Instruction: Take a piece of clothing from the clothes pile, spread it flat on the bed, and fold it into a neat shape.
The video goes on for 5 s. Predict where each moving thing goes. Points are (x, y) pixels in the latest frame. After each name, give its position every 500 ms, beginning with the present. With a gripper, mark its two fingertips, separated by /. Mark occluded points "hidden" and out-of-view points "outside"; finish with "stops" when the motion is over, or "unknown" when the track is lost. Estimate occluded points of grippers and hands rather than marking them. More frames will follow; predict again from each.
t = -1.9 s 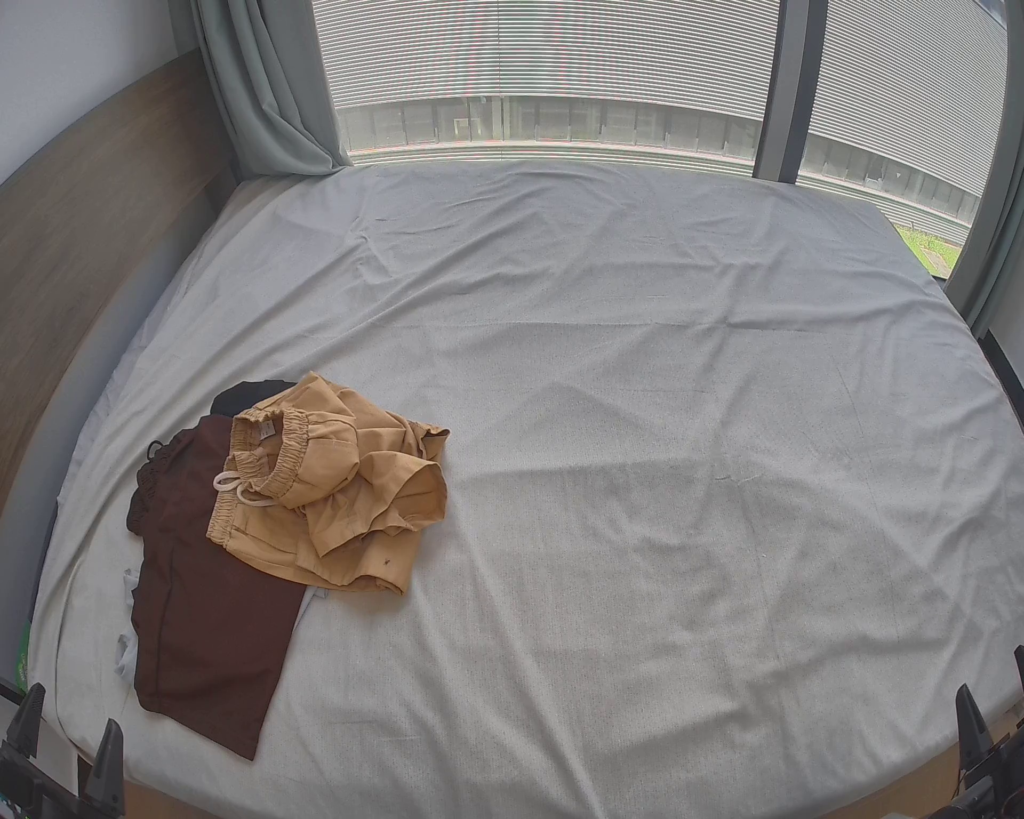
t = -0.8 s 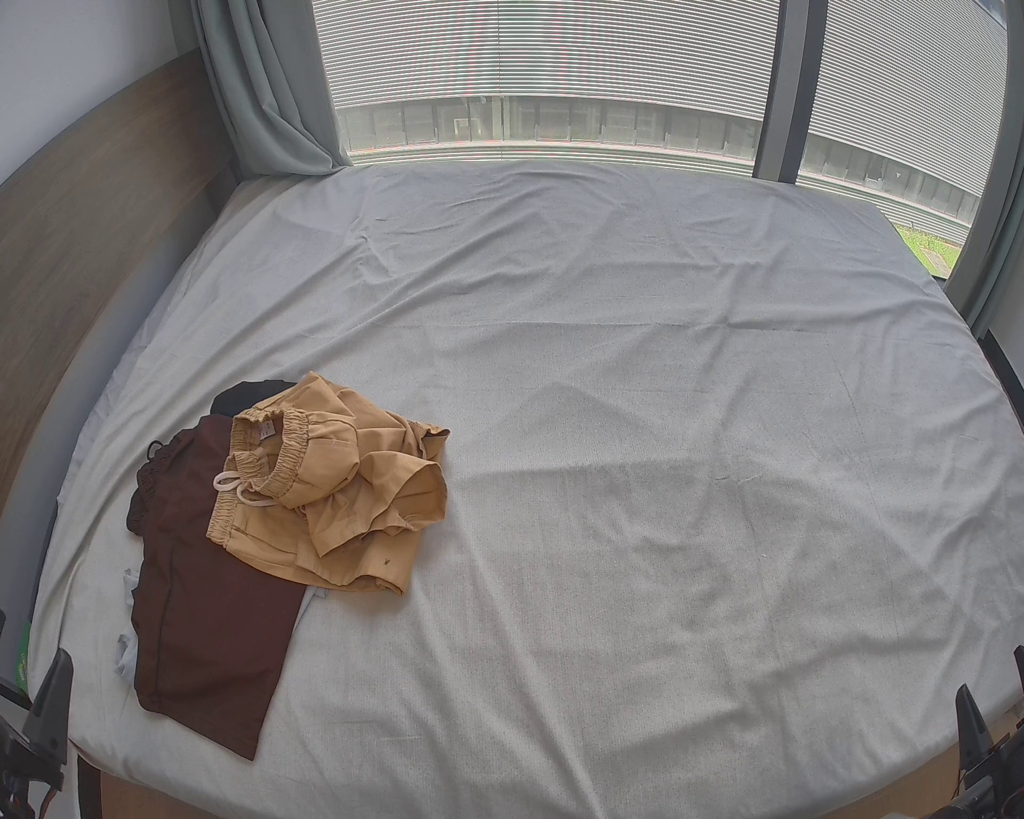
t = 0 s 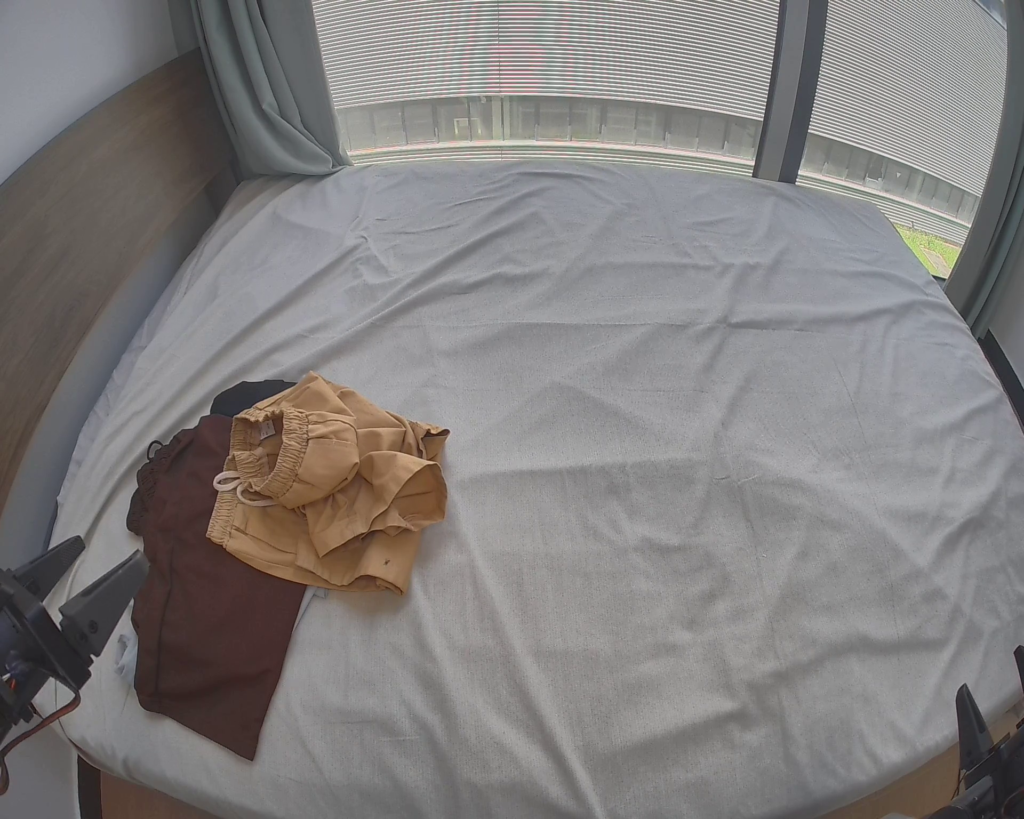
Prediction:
robot's left gripper: (83, 542)/(141, 560) (134, 509)/(193, 521) (167, 471)/(217, 472) (200, 438)/(250, 430) (234, 426)/(284, 415) (269, 429)/(318, 419) (296, 434)/(345, 423) (310, 434)/(360, 423) (330, 431)/(349, 427) (336, 421)/(339, 420) (329, 371)/(331, 369)

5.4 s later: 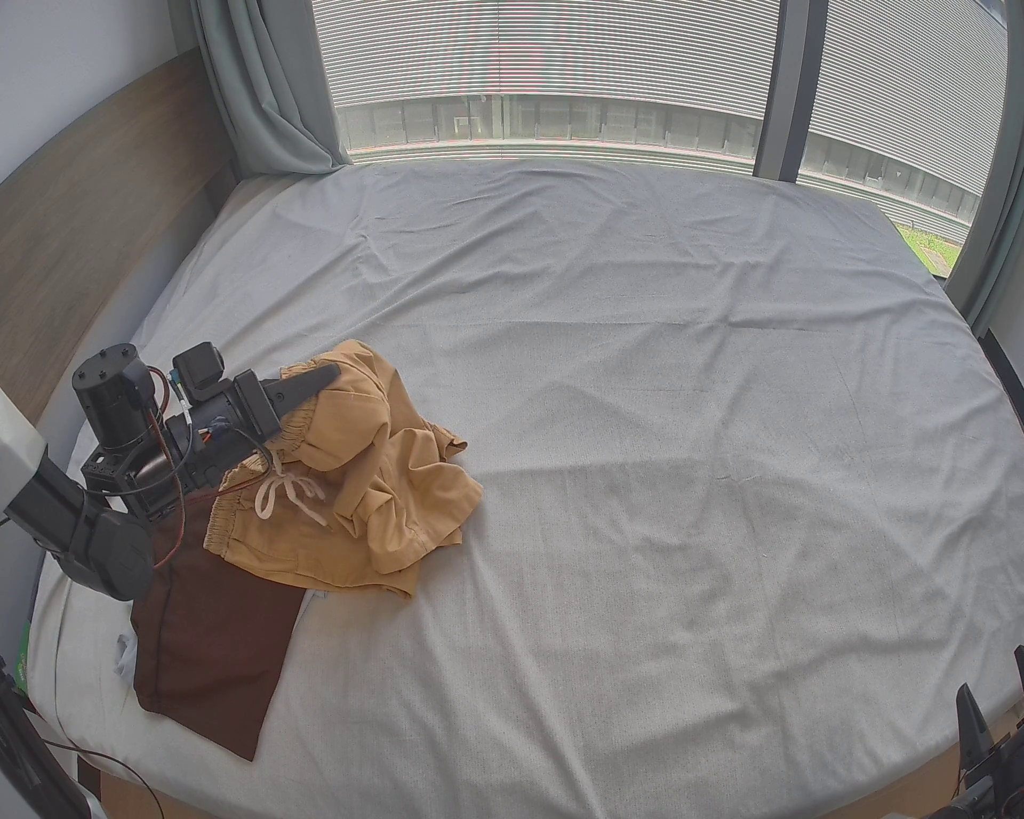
tan drawstring shorts: (347, 480) (355, 481) (376, 477) (429, 480) (483, 490) (543, 506) (624, 515) (705, 524) (710, 499) (650, 489) (592, 523)
robot's left gripper: (336, 374)/(338, 373) (342, 378)/(344, 377) (388, 347)/(389, 345) (462, 352)/(464, 349) (515, 352)/(516, 348) (604, 341)/(606, 338) (740, 355)/(743, 352) (831, 322)/(835, 317) (812, 117)/(812, 108) (619, 353)/(621, 350) (501, 434)/(503, 432)

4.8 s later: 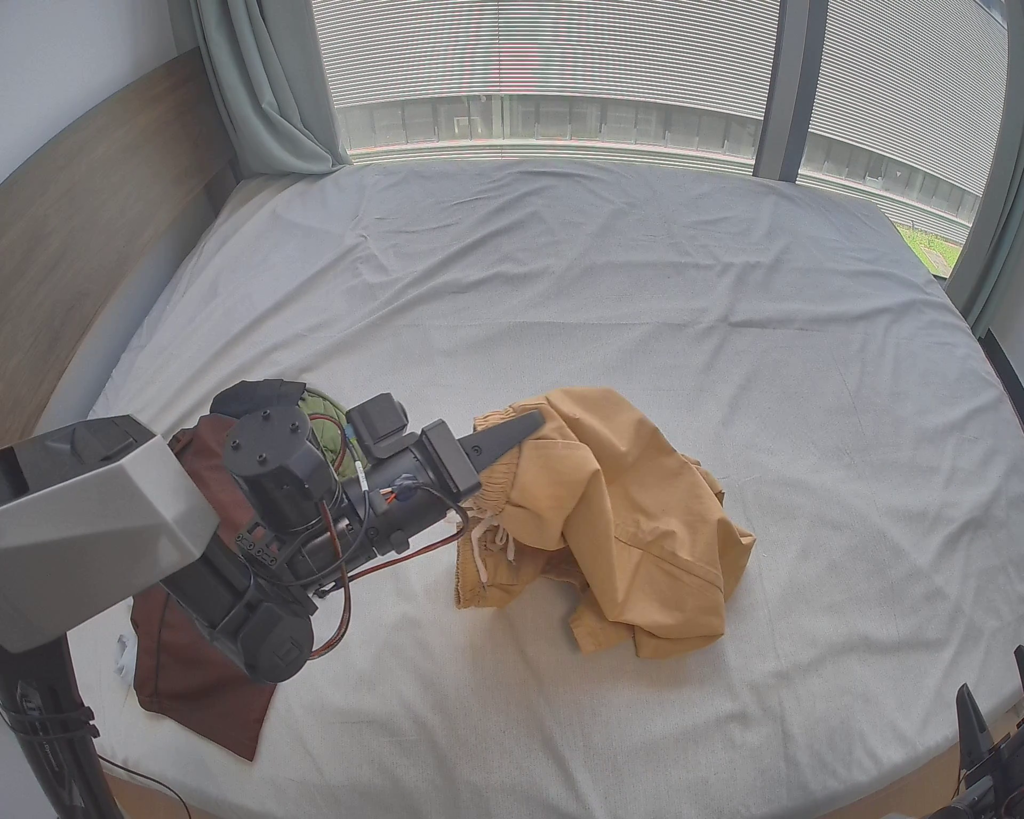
tan drawstring shorts: (602, 518) (579, 529) (564, 536) stops
robot's left gripper: (535, 422)/(538, 420) (456, 466)/(458, 465) (407, 479)/(410, 478) (401, 478)/(403, 476) (397, 475)/(399, 474) (389, 471)/(392, 469) (390, 467)/(392, 465) stops
robot's right gripper: (964, 685)/(1018, 648) (964, 685)/(1018, 648) (964, 686)/(1018, 648) (964, 686)/(1018, 648) (964, 686)/(1017, 648) (1017, 636)/outside (966, 562)/(1005, 525) (874, 525)/(915, 504) (801, 517)/(846, 518) (749, 560)/(796, 567) (714, 582)/(761, 594)

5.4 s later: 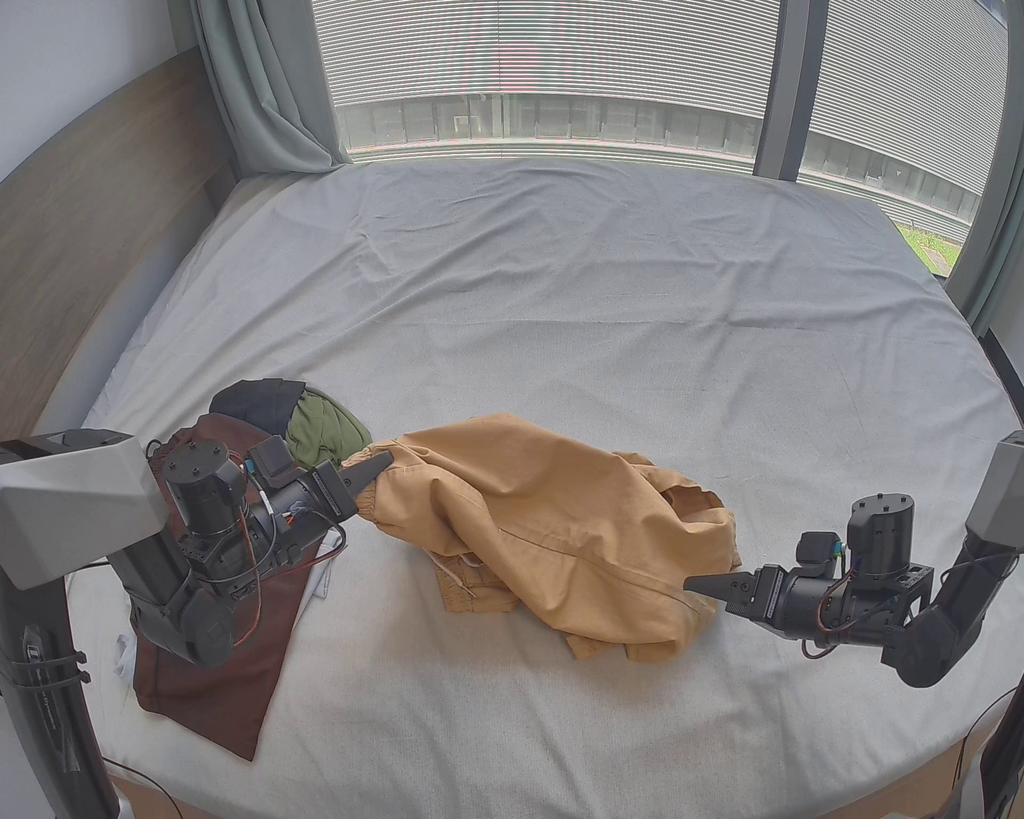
tan drawstring shorts: (557, 534) (557, 534) (557, 534) (557, 533) (558, 530) (556, 528) (556, 530) (556, 532) (556, 531) (554, 528) (539, 519)
robot's left gripper: (388, 460)/(390, 459) (388, 459)/(390, 457) (385, 457)/(388, 456) (386, 459)/(388, 458) (387, 461)/(389, 460) (387, 462)/(389, 461) (387, 462)/(389, 461) (386, 462)/(389, 460) (387, 461)/(389, 460) (387, 459)/(390, 457) (375, 431)/(378, 430)
robot's right gripper: (687, 580)/(728, 602) (668, 599)/(709, 619) (658, 600)/(688, 620) (671, 596)/(693, 613) (679, 594)/(683, 597) (720, 519)/(721, 520) (679, 550)/(687, 559) (650, 566)/(672, 583) (638, 584)/(655, 595) (648, 590)/(649, 590) (670, 552)/(671, 552)

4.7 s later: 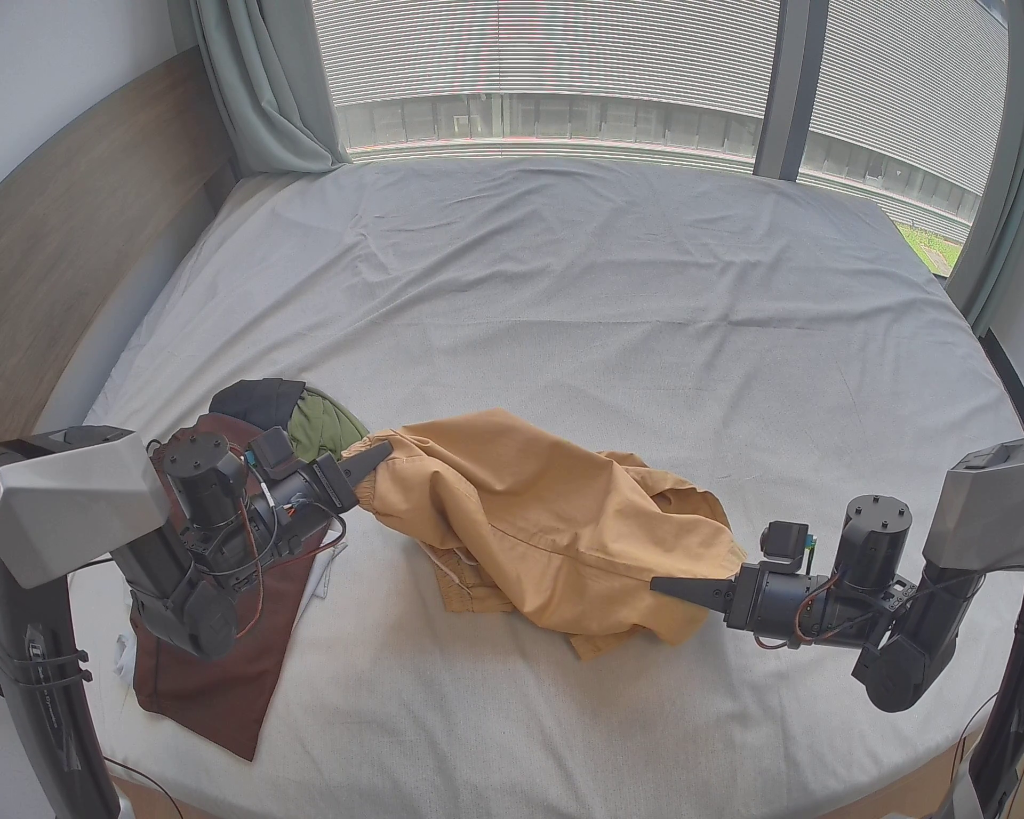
tan drawstring shorts: (554, 526) (530, 514) (516, 509) (502, 504) (510, 501) (520, 498) (525, 494) (528, 489) (530, 486) (530, 485) (528, 473)
robot's left gripper: (387, 449)/(390, 448) (359, 429)/(361, 428) (322, 433)/(324, 433) (307, 412)/(308, 412) (311, 409)/(313, 409) (314, 411)/(315, 412) (314, 409)/(315, 410) (315, 406)/(316, 407) (311, 397)/(313, 398) (311, 397)/(313, 397) (312, 382)/(314, 382)
robot's right gripper: (653, 580)/(654, 581) (680, 537)/(681, 537) (693, 518)/(694, 518) (711, 495)/(711, 495) (727, 472)/(728, 472) (747, 447)/(747, 447) (764, 429)/(765, 430) (775, 419)/(776, 420) (780, 416)/(781, 417) (783, 413)/(784, 414) (773, 382)/(773, 383)

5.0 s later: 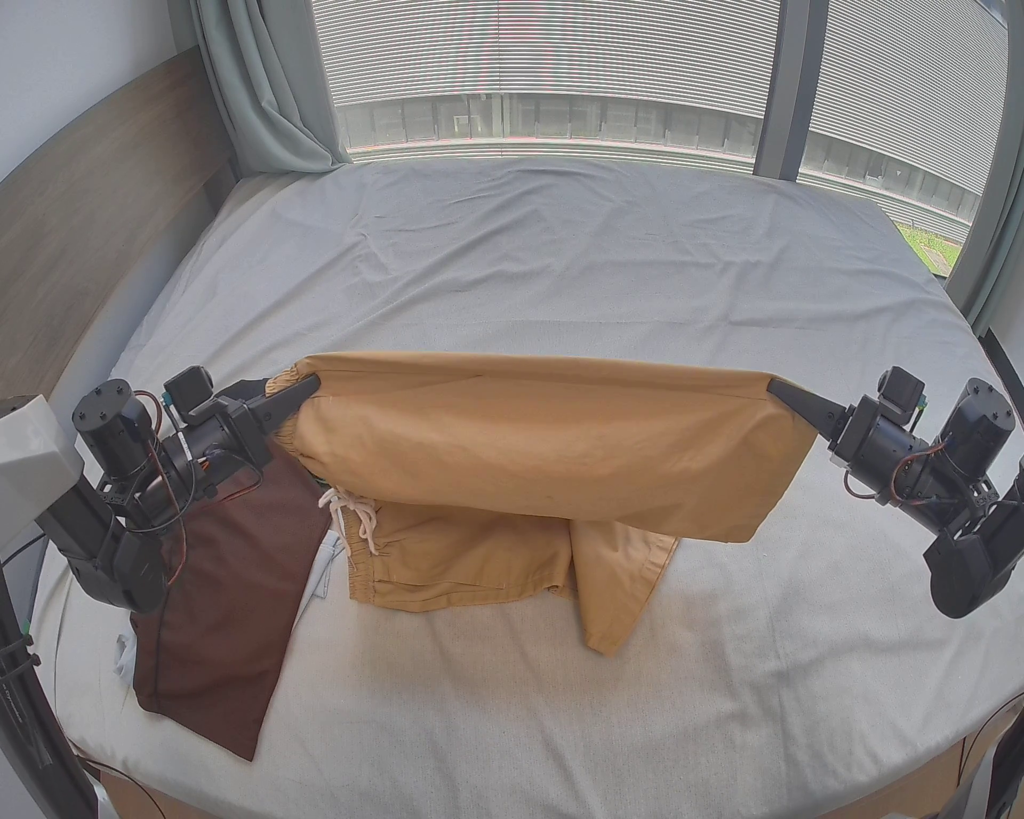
tan drawstring shorts: (528, 473) (522, 461) (517, 456) (518, 454) (517, 453) (516, 453) (515, 468) (515, 490) stops
robot's left gripper: (312, 382)/(314, 382) (323, 358)/(326, 357) (330, 349)/(333, 349) (338, 343)/(340, 341) (342, 338)/(344, 337) (345, 341)/(346, 340) (338, 360)/(360, 342) (338, 394)/(366, 367) (330, 438)/(363, 421) (303, 437)/(332, 428) (293, 458)/(338, 474)
robot's right gripper: (773, 382)/(773, 383) (751, 357)/(752, 358) (732, 331)/(732, 332) (718, 325)/(719, 326) (708, 316)/(709, 317) (695, 318)/(696, 319) (684, 308)/(700, 317) (682, 346)/(702, 357) (691, 396)/(712, 407) (691, 474)/(716, 474) (674, 510)/(702, 507)

